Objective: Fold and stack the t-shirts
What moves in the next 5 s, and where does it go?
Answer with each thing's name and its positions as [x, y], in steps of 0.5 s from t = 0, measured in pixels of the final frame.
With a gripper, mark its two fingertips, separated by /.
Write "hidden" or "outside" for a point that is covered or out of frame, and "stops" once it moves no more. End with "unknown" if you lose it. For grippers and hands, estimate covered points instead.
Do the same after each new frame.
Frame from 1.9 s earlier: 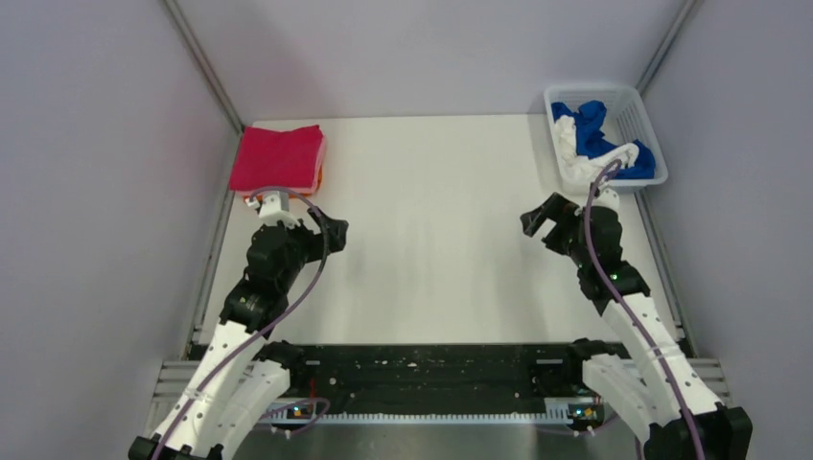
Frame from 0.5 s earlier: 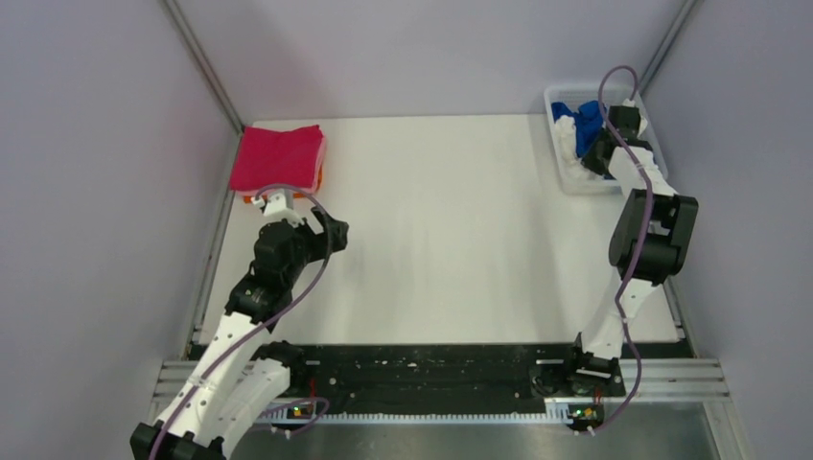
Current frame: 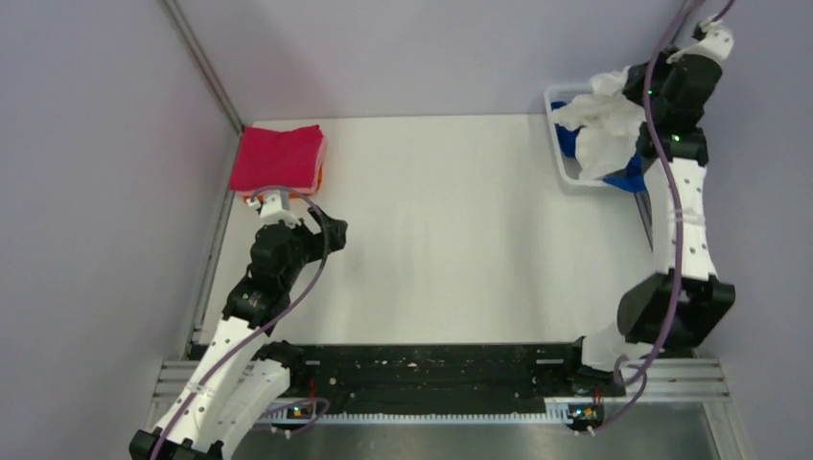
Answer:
white printed t-shirt: [603, 123] [583, 89] [476, 205] [461, 249] [467, 254] [467, 254] [466, 254] [456, 257] [447, 260] [441, 260] [452, 231]
robot's left gripper: [313, 233]/[344, 222] [312, 233]/[344, 222] [311, 235]/[342, 223] [327, 244]/[357, 232] [393, 286]/[418, 285] [415, 274]/[433, 277] [419, 270]/[419, 270] [386, 242]/[386, 242] [372, 238]/[372, 238] [364, 237]/[364, 237] [325, 198]/[325, 198]
robot's right gripper: [633, 68]/[634, 68] outside [484, 147]/[485, 146] [518, 204]/[550, 216] [537, 229]/[571, 247] [552, 231]/[584, 254] [547, 229]/[578, 251] [545, 233]/[568, 253] [540, 221]/[559, 237] [538, 224]/[539, 224] [582, 151]/[583, 151]

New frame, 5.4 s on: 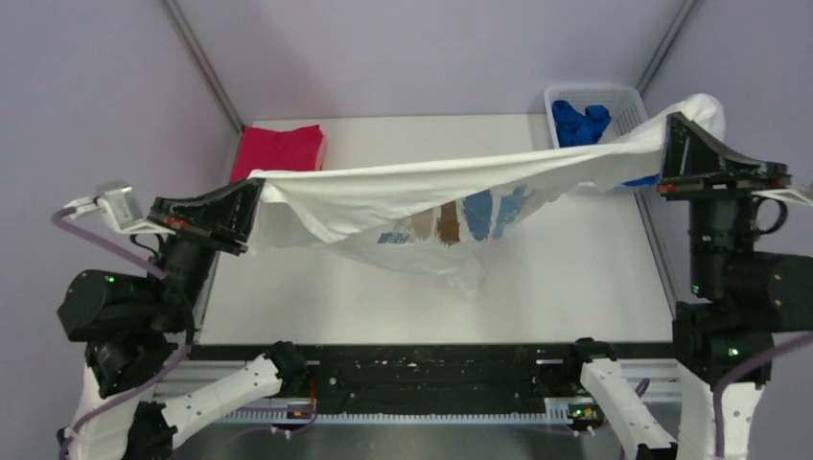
white printed t-shirt: [465, 201] [477, 220] [463, 245] [450, 233] [447, 220] stops
robot's left gripper: [260, 173]/[260, 173] [246, 182]/[246, 182] [311, 170]/[311, 170] [333, 187]/[333, 187] [321, 175]/[348, 160] [296, 218]/[325, 197] [289, 248]/[310, 229] [301, 243]/[308, 236] [303, 242]/[303, 242] stops
robot's right gripper: [677, 110]/[678, 110] [745, 99]/[747, 99] [573, 102]/[573, 102] [521, 119]/[522, 119] [482, 101]/[511, 106] [493, 143]/[518, 151] [496, 206]/[523, 215] [505, 230]/[535, 242] [488, 257]/[521, 262] [457, 332]/[484, 323] [479, 340]/[504, 335]

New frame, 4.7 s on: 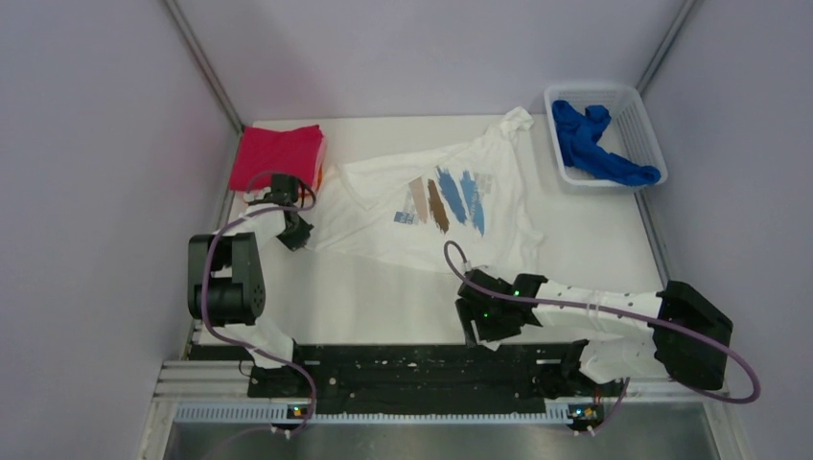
white printed t-shirt: [447, 219] [447, 219] [443, 214] [411, 198] [451, 217] [460, 257] [415, 281] [425, 268] [417, 254] stops
robot's left gripper: [302, 244]/[302, 244] [302, 244]/[302, 244] [302, 233]/[302, 233] [259, 156]/[259, 156] [174, 159]/[174, 159] [186, 166]/[186, 166] [281, 170]/[281, 170] [302, 179]/[302, 179] [309, 152]/[310, 151] [308, 159]/[331, 137] [330, 205]/[359, 187]
robot's right gripper: [468, 343]/[495, 336] [487, 333]/[502, 331] [498, 269]/[499, 269] [553, 151]/[554, 151] [667, 71]/[668, 70] [687, 65]/[688, 64] [517, 105]/[518, 104] [516, 125]/[517, 125] [503, 118]/[504, 118] [476, 140]/[508, 139] [483, 203]/[514, 211]

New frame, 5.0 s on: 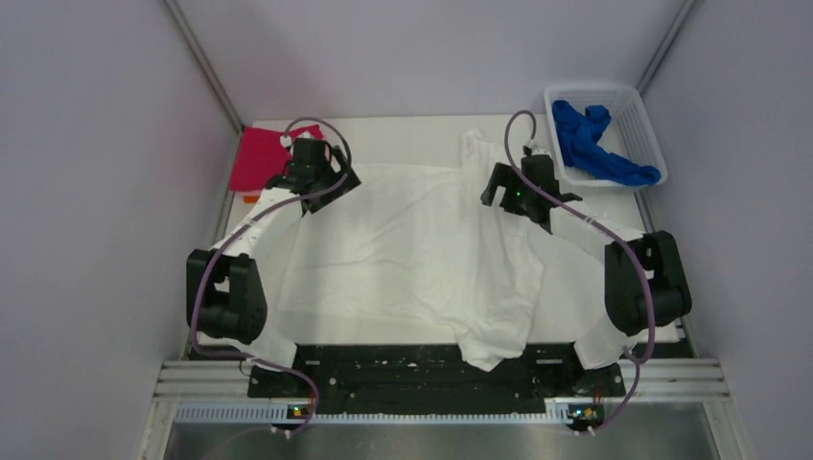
white printed t-shirt: [418, 254] [418, 248] [434, 226] [439, 221] [440, 220] [440, 220] [440, 220] [440, 220] [440, 220] [434, 228] [431, 232]
robot's left gripper: [328, 200]/[357, 182] [342, 227]/[369, 210] [350, 205]/[376, 187] [335, 203]/[362, 184] [285, 296]/[308, 270] [302, 298]/[311, 285] [310, 286]/[310, 286] [305, 283]/[305, 283] [304, 283]/[304, 283] [299, 291]/[299, 291] [294, 299]/[294, 299]
robot's right gripper: [482, 196]/[514, 205] [490, 194]/[519, 206] [496, 164]/[525, 177] [501, 163]/[533, 171] [532, 172]/[569, 185] [531, 195]/[565, 211] [527, 207]/[561, 222] [492, 293]/[527, 293] [501, 334]/[525, 333] [508, 348]/[509, 348] [504, 334]/[504, 334]

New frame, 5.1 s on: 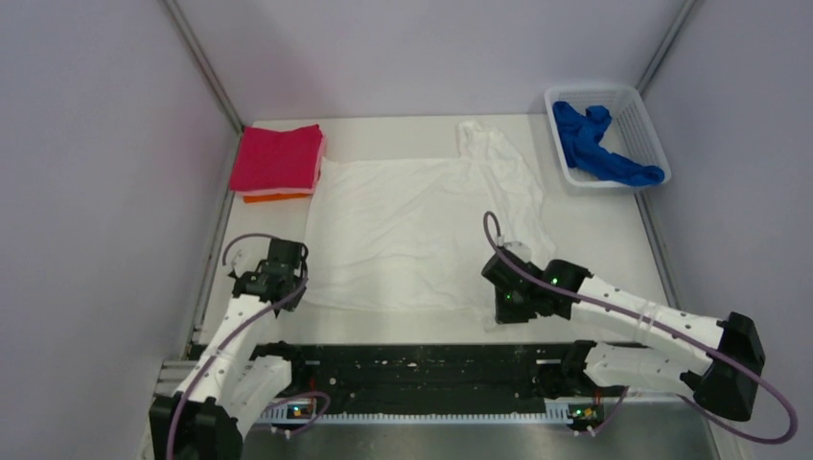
white printed t-shirt: [431, 233] [429, 223] [429, 215] [429, 214] [429, 212] [429, 212] [429, 212] [429, 213] [435, 262] [438, 269] [440, 271]
robot's left gripper: [295, 293]/[295, 293] [296, 254]/[296, 254] [296, 243]/[296, 243] [294, 243]/[303, 231] [293, 232]/[313, 207] [292, 269]/[317, 243] [328, 240]/[351, 218] [334, 238]/[357, 217] [333, 288]/[361, 269] [325, 287]/[354, 266] [305, 208]/[328, 189]
robot's right gripper: [500, 317]/[500, 317] [499, 248]/[500, 248] [505, 216]/[506, 216] [500, 198]/[501, 198] [474, 194]/[507, 194] [463, 215]/[492, 219] [473, 218]/[504, 223] [477, 231]/[506, 239] [496, 278]/[526, 292] [501, 281]/[534, 294] [502, 221]/[536, 233]

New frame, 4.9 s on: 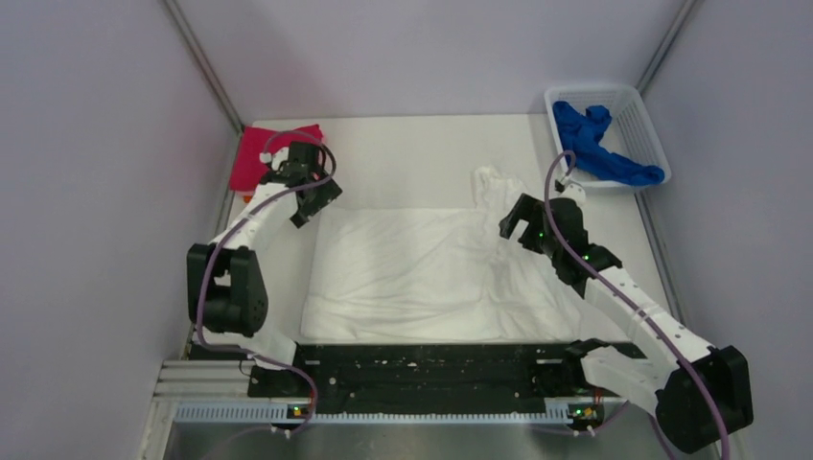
white printed t-shirt: [440, 271] [440, 271] [440, 271] [440, 271] [440, 271] [440, 272] [440, 281] [440, 291] stops
robot's left gripper: [307, 219]/[332, 198] [313, 210]/[331, 197] [319, 213]/[329, 206] [327, 214]/[327, 214] [329, 213]/[329, 213] [328, 214]/[328, 214] [326, 226]/[326, 226] [309, 244]/[309, 244] [309, 269]/[309, 269] [288, 280]/[316, 255] [342, 271]/[373, 254]
robot's right gripper: [502, 222]/[535, 235] [504, 223]/[539, 233] [509, 221]/[544, 232] [497, 166]/[527, 174] [485, 165]/[505, 166] [499, 175]/[500, 175] [514, 198]/[514, 198] [534, 235]/[535, 235] [530, 278]/[531, 278] [506, 303]/[545, 303] [491, 292]/[525, 305]

